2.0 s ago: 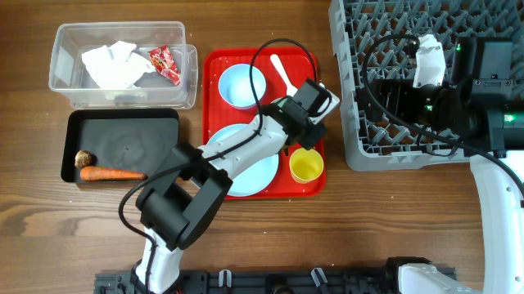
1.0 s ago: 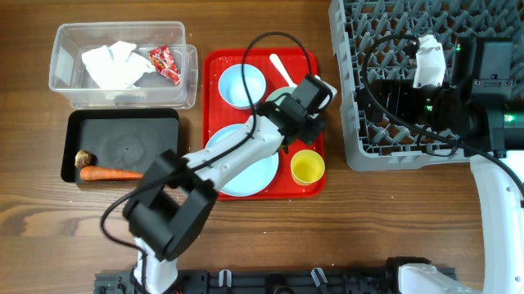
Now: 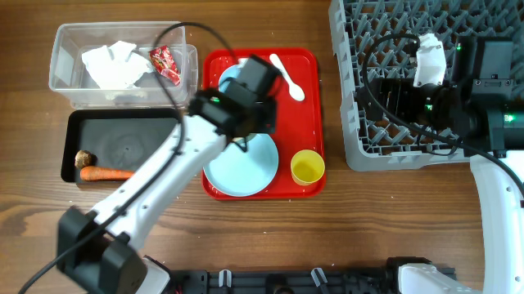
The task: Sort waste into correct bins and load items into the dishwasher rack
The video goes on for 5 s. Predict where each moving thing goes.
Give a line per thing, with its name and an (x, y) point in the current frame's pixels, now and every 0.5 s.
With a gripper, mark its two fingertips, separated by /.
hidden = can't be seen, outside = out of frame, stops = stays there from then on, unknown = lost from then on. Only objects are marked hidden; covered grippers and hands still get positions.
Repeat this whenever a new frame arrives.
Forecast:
green bowl: (241, 120) (169, 136) (136, 140) (129, 136) (136, 128) (130, 123) (131, 124) (134, 127) (150, 119) (241, 85) (276, 101)
white rice: hidden (138, 145) (129, 145) (120, 147) (123, 143) (130, 149) (130, 149) (131, 148) (131, 145) stops
robot's left gripper: (261, 114)/(261, 114) (180, 120)/(181, 120) (145, 120)/(145, 120) (130, 120)/(130, 120) (132, 114)/(132, 114) (119, 111)/(119, 111) (119, 111)/(119, 111) (120, 112)/(120, 112) (139, 103)/(139, 103) (254, 73)/(254, 73) (301, 115)/(301, 115)

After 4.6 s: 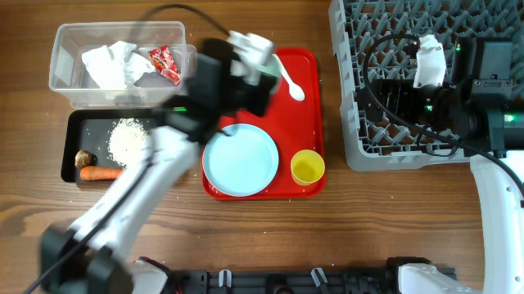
green bowl: (259, 78) (281, 107) (291, 109) stops
yellow cup: (308, 167) (308, 167) (308, 167) (308, 167) (308, 167) (300, 168) (299, 131) (281, 92) (283, 91) (286, 91) (289, 90)
robot's left gripper: (277, 80)/(277, 80) (304, 118)/(304, 118) (297, 116)/(307, 125) (287, 113)/(310, 132) (281, 150)/(302, 167) (292, 161)/(293, 161) (289, 126)/(289, 126) (270, 88)/(270, 88) (273, 86)/(273, 86) (275, 87)/(275, 87) (276, 85)/(279, 90)
robot's right gripper: (358, 95)/(399, 94) (358, 95)/(399, 95) (358, 95)/(399, 95) (358, 95)/(399, 95) (358, 95)/(399, 95) (358, 95)/(399, 95) (350, 92)/(388, 87) (322, 94)/(334, 70) (299, 114)/(297, 84) (294, 108)/(292, 91) (294, 108)/(292, 91)

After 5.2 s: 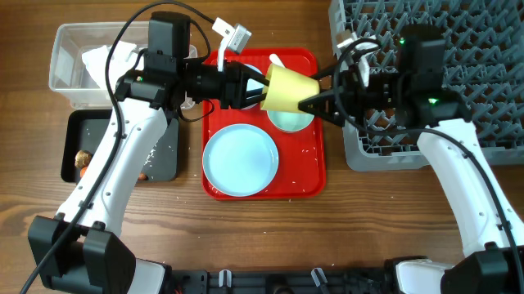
green bowl: (291, 109) (291, 109) (291, 109) (291, 109) (291, 109) (291, 109) (291, 109) (291, 109) (291, 109) (290, 112) (305, 93)
yellow cup: (290, 90) (328, 96) (365, 102) (386, 113) (379, 129) (375, 137) stops
robot's left gripper: (276, 85)/(279, 90) (270, 82)/(274, 86) (244, 86)/(257, 89) (231, 88)/(246, 90) (230, 89)/(245, 91) (228, 89)/(246, 92) (221, 88)/(240, 90) (178, 92)/(199, 85) (175, 93)/(200, 84) (171, 95)/(205, 82) (170, 95)/(205, 82)
robot's right gripper: (301, 104)/(300, 87) (324, 95)/(330, 86) (354, 113)/(375, 113) (393, 120)/(422, 123) (377, 129)/(407, 133) (368, 120)/(403, 124) (336, 74)/(367, 73) (297, 105)/(320, 107) (300, 109)/(315, 111) (309, 119)/(309, 119) (318, 102)/(319, 102)

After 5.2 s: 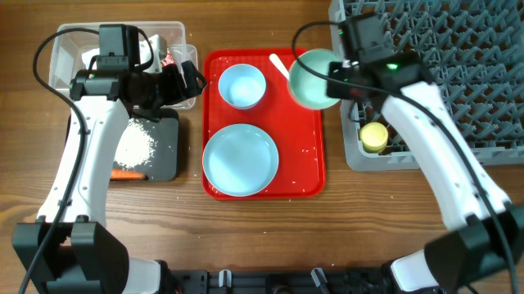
green bowl: (315, 78) hidden (427, 39) hidden (395, 15) (393, 21) (378, 38) hidden hidden hidden (369, 69)
robot's right gripper: (345, 82)/(345, 82) (424, 56)/(424, 56) (447, 54)/(448, 55) (444, 18)/(444, 18) (413, 10)/(414, 10) (412, 25)/(413, 25) (401, 36)/(404, 36) (364, 52)/(393, 43) (358, 41)/(391, 34) (300, 43)/(334, 40) (242, 89)/(260, 92)

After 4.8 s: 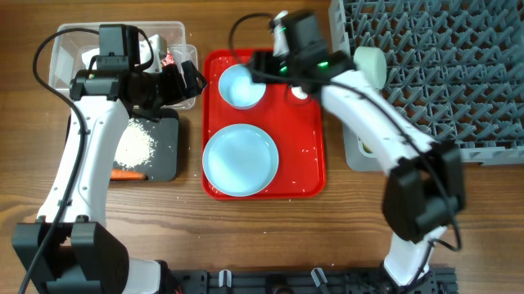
light blue bowl: (242, 86) (242, 86) (241, 91) (296, 71) (416, 21) (462, 25) (443, 40) (424, 56) (409, 66) hidden hidden
robot's right gripper: (244, 71)/(270, 72) (250, 93)/(267, 98) (259, 100)/(262, 101) (276, 84)/(276, 84) (460, 12)/(460, 12) (480, 33)/(481, 33) (461, 46)/(461, 46) (426, 50)/(443, 42) (401, 48)/(436, 33) (415, 5)/(467, 4) (318, 56)/(360, 54)

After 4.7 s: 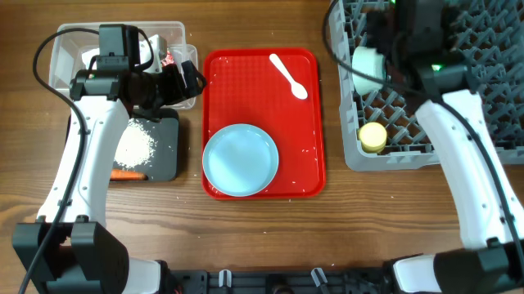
light blue plate: (241, 160) (241, 160) (242, 160) (247, 158) (253, 158) (277, 109) (351, 71) (436, 38) hidden (450, 61) (447, 65)
robot's right gripper: (372, 22)/(425, 17) (290, 82)/(329, 77) (265, 146)/(295, 138) (279, 148)/(286, 146) (286, 152)/(286, 151) (315, 105)/(316, 105) (425, 28)/(425, 28) outside (509, 43)/(510, 43) (464, 47)/(514, 51) outside

